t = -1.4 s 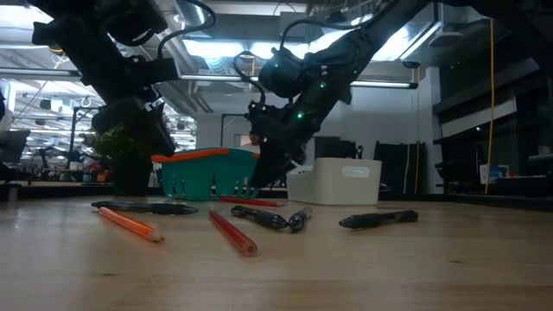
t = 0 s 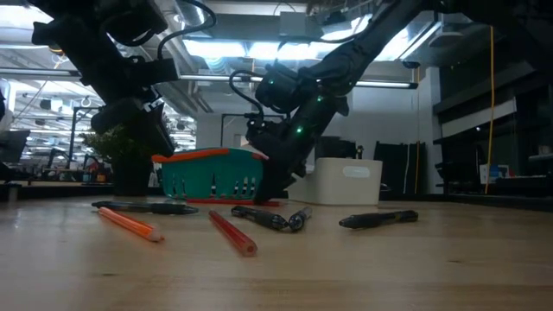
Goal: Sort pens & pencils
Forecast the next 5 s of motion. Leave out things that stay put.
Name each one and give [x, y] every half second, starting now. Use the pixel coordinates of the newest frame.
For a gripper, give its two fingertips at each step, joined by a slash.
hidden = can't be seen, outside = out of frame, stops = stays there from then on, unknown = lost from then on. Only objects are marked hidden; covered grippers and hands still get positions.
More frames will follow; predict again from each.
red pencil: [235, 202] [245, 203] [253, 207] [262, 207] stops
robot's left gripper: [173, 153]/[171, 156] [173, 153]/[171, 157] [172, 155]/[169, 158] [183, 149]/[181, 151] [196, 137]/[195, 138] [219, 112]/[218, 111] [236, 147]/[234, 147] [261, 154]/[260, 155] [254, 184]/[252, 184] [258, 185]/[256, 185] [256, 207]/[253, 207]
robot's right gripper: [263, 210]/[264, 210] [275, 218]/[275, 218] [299, 226]/[299, 226] [290, 207]/[291, 210] [277, 176]/[280, 182] [301, 131]/[300, 138] [324, 92]/[324, 98] [352, 138]/[350, 139] stops

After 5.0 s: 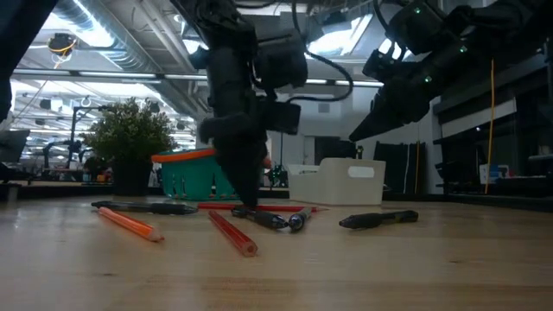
red pencil: [262, 207] [262, 207] [262, 207] [261, 207] [260, 207] [260, 207] [261, 207] [256, 207] [253, 197] [256, 152] [250, 138]
robot's left gripper: [256, 207]/[253, 207] [257, 212]/[254, 213] [271, 186]/[268, 187] [263, 195]/[260, 197] [260, 206]/[257, 207] [255, 224]/[253, 225] [256, 224]/[255, 224] [257, 213]/[257, 213] [254, 200]/[253, 200] [257, 153]/[256, 153] [250, 114]/[250, 114]
robot's right gripper: [350, 139]/[350, 139] [351, 140]/[351, 140] [353, 143]/[353, 143] [355, 145]/[354, 144] [355, 145]/[354, 144] [355, 145]/[354, 144] [355, 146]/[355, 145] [356, 146]/[355, 146] [357, 148]/[357, 147] [359, 150]/[359, 149] [362, 153]/[361, 152]

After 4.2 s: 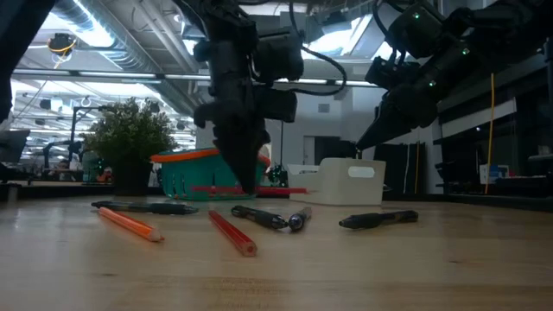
red pencil: [252, 190] [258, 127] [244, 145] [230, 163] [219, 189] [216, 201] stops
robot's left gripper: [252, 190]/[251, 190] [259, 127]/[259, 127] [241, 115]/[240, 115] [227, 96]/[227, 96] [225, 93]/[225, 93] [234, 124]/[235, 123] [224, 150]/[230, 147] [207, 166]/[214, 165] [214, 175]/[222, 175] [207, 197]/[215, 197] [209, 199]/[218, 200]

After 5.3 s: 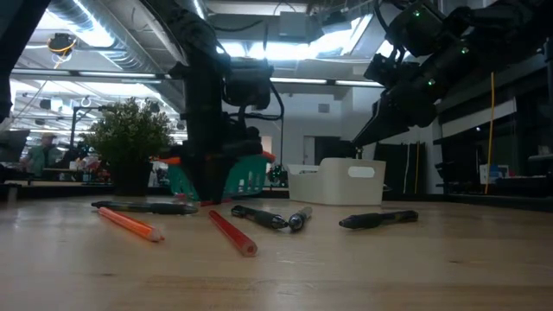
red pencil: [216, 201] [203, 204] [190, 207] [180, 209] stops
black pen: [144, 207] [132, 208] [119, 209] [109, 209] stops
robot's left gripper: [202, 213]/[210, 215] [191, 210]/[191, 210] [173, 215]/[173, 215] [151, 219]/[151, 219] [163, 217]/[164, 219] [205, 203]/[207, 206] [196, 206]/[198, 207] [172, 214]/[174, 214] [175, 215]/[177, 216] [171, 223]/[172, 224] [170, 223]/[170, 223]

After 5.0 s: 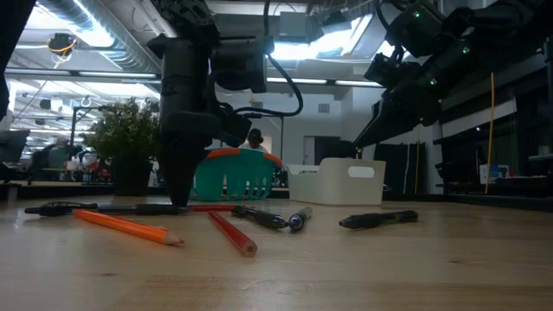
red pencil: [181, 208] [181, 208] [184, 197] [194, 166] [209, 128] [219, 110] [219, 115] hidden hidden hidden hidden
robot's left gripper: [170, 223]/[170, 223] [169, 223]/[169, 223] [172, 201]/[172, 201] [190, 177]/[190, 177] [208, 122]/[208, 122] [223, 108]/[223, 108] [223, 119]/[223, 119] [221, 134]/[221, 134] [226, 123]/[226, 123] [214, 109]/[214, 109] [210, 103]/[208, 101]

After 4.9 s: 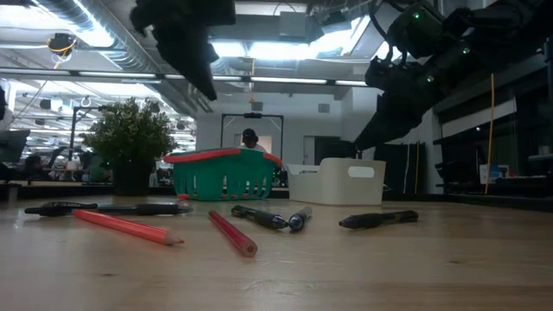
orange pencil: [127, 227] [127, 227] [127, 227] [127, 227] [126, 227] [124, 227] [121, 226] [123, 220] [128, 209] [132, 199] [165, 172]
robot's left gripper: [214, 99]/[213, 98] [168, 126]/[157, 125] [153, 157]/[136, 156] [127, 191]/[106, 192] [120, 208]/[98, 211] [120, 229]/[97, 234] [119, 231]/[98, 235] [113, 232]/[108, 234] [115, 232]/[111, 233] [122, 199]/[118, 199] [155, 173]/[153, 173]
robot's right gripper: [356, 145]/[358, 149] [357, 142]/[358, 147] [356, 139]/[356, 144] [360, 138]/[360, 145] [363, 133]/[361, 141] stops

